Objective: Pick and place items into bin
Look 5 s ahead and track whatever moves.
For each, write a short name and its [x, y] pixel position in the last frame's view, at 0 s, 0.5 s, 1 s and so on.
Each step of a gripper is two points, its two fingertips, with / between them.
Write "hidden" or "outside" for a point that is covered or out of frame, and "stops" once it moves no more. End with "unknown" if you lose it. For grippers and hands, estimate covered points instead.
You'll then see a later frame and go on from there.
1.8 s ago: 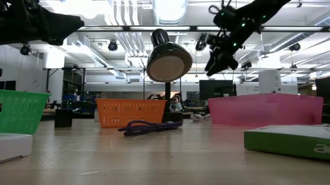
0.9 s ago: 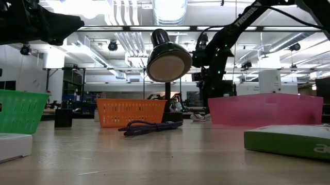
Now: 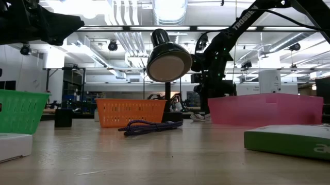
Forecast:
white coiled cable: [202, 117] [202, 117] [202, 117] [200, 116] [201, 113] [207, 109] [221, 92] [236, 72] hidden hidden hidden
robot's right gripper: [207, 111]/[201, 110] [208, 114]/[202, 113] [207, 119]/[202, 118] [204, 118]/[202, 117] [208, 118]/[208, 118] [206, 104]/[206, 104] [221, 79]/[221, 79] [245, 66]/[245, 67] [275, 79]/[275, 79] [293, 96]/[293, 96] [295, 96]/[294, 97]

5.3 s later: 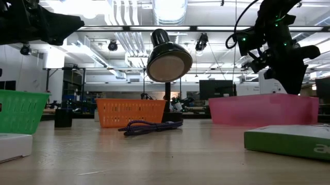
robot's right gripper: [296, 96]/[293, 97] [262, 74]/[261, 75] [241, 48]/[240, 50] [230, 38]/[228, 39] [232, 32]/[228, 32] [220, 45]/[212, 45] [193, 69]/[178, 65] [180, 95]/[168, 90] [176, 116]/[165, 110] [176, 123]/[166, 117] [170, 112]/[157, 108]

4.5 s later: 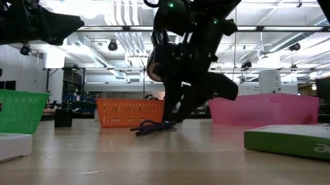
purple braided cable: [154, 127] [154, 127] [154, 127] [157, 127] [163, 126] [183, 113] [212, 81] [235, 49] [257, 70] [276, 90] [282, 98]
robot's right gripper: [176, 122]/[166, 116] [168, 111]/[155, 107] [165, 126]/[154, 122] [165, 131]/[156, 128] [177, 135]/[175, 134] [192, 128]/[191, 128] [216, 80]/[215, 80] [245, 52]/[245, 52] [264, 73]/[264, 73] [281, 94]/[281, 94] [283, 99]/[283, 99]

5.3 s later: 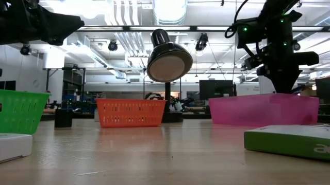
robot's left gripper: [81, 24]/[78, 21] [81, 24]/[78, 21] [81, 24]/[78, 21] [81, 24]/[78, 21] [81, 24]/[78, 21] [81, 22]/[78, 19] [82, 22]/[79, 20] [92, 35]/[89, 30] [103, 35]/[100, 28] [100, 54]/[100, 47] [71, 80]/[73, 75]
robot's right gripper: [283, 99]/[282, 99] [275, 99]/[274, 99] [222, 82]/[222, 82] [222, 37]/[221, 38] [244, 33]/[242, 35] [253, 23]/[251, 24] [251, 21]/[249, 22] [246, 32]/[246, 32] stops

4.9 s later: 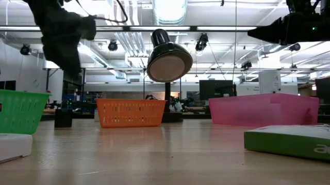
small black box: [63, 118] [63, 118] [63, 118] [63, 118] [63, 118] [65, 118] [70, 105] [74, 77] [50, 53] [5, 46] hidden
robot's left gripper: [78, 75]/[81, 68] [62, 93]/[66, 92] [65, 99]/[69, 99] [63, 110]/[62, 114] [63, 115]/[60, 120] [64, 115]/[62, 118] [64, 106]/[62, 108] [81, 75]/[79, 72] [52, 51]/[45, 42] outside outside

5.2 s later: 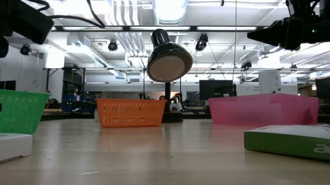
small black box: hidden [1, 90] [1, 93] [3, 110] [3, 116] stops
robot's left gripper: outside outside outside outside [79, 49]/[71, 41] [107, 27]/[111, 34] [106, 49]/[109, 55] [115, 67]/[116, 70] [110, 94]/[107, 97] [106, 106]/[102, 110] [106, 110]/[101, 114]

